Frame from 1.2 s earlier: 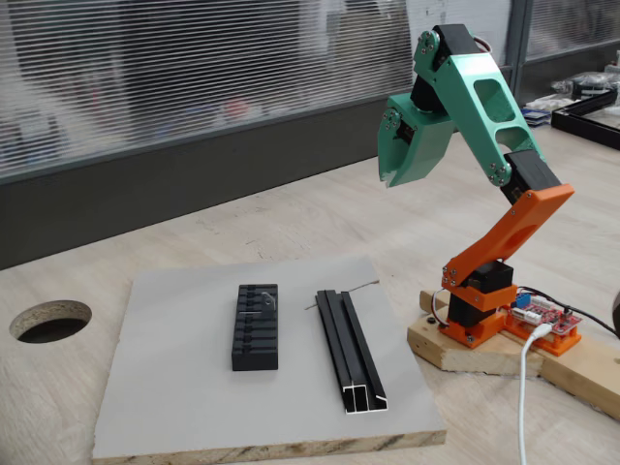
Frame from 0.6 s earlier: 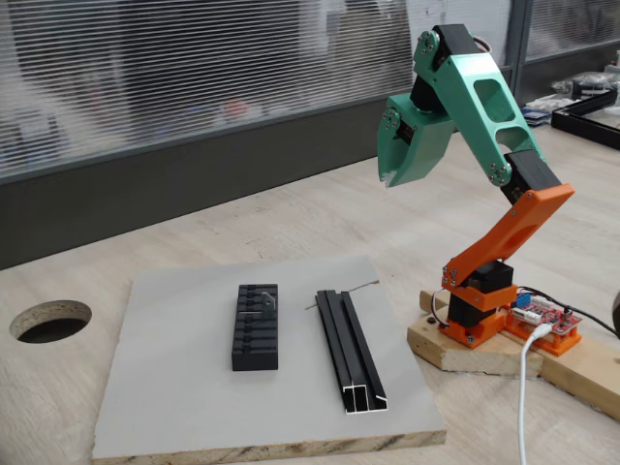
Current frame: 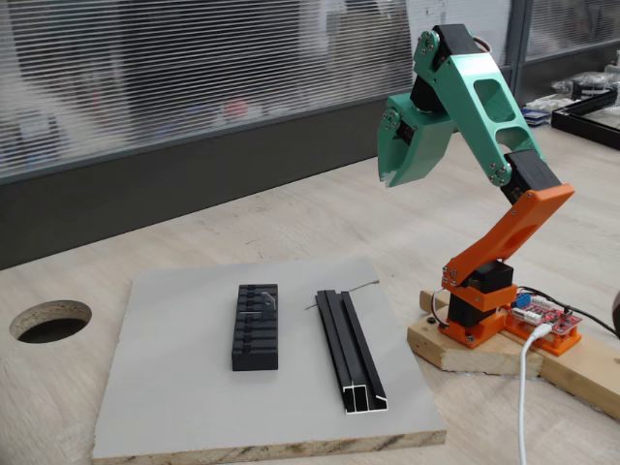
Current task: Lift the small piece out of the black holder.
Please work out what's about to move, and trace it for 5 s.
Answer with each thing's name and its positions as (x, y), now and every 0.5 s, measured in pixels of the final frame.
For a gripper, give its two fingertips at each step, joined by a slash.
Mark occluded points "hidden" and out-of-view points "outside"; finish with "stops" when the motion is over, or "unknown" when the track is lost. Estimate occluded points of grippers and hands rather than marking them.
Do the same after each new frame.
gripper: (415, 193)/(417, 195) (414, 193)/(417, 196) (400, 206)/(403, 208) (377, 225)/(379, 227) (370, 248)/(369, 250) (332, 248)/(330, 250) (321, 261)/(319, 263) (307, 274)/(292, 290) (302, 301)/(297, 320) (302, 306)/(298, 326) (296, 320)/(292, 340)

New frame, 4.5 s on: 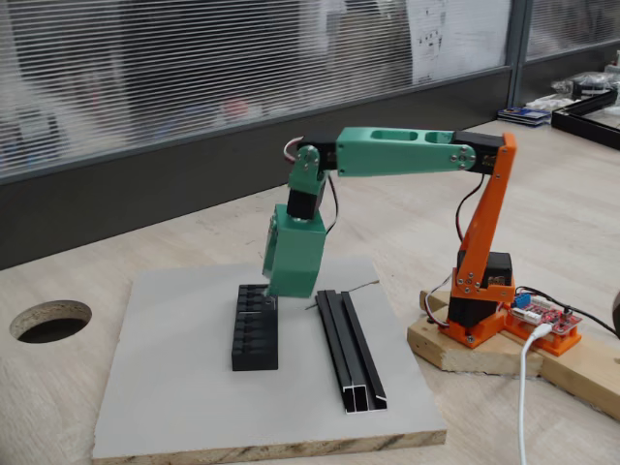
small metal bracket: (262, 307) (262, 307) (262, 307) (262, 307) (261, 308) (260, 308) (255, 295) (251, 249) (260, 196) (271, 141) (278, 108)
gripper: (302, 306)/(298, 326) (296, 320)/(292, 340) (295, 321)/(290, 340) (295, 321)/(291, 337) (295, 319)/(295, 321) (295, 317)/(295, 319) (290, 300)/(290, 301) (281, 267)/(281, 268) (284, 211)/(283, 213) (297, 175)/(296, 176) (295, 136)/(294, 137)

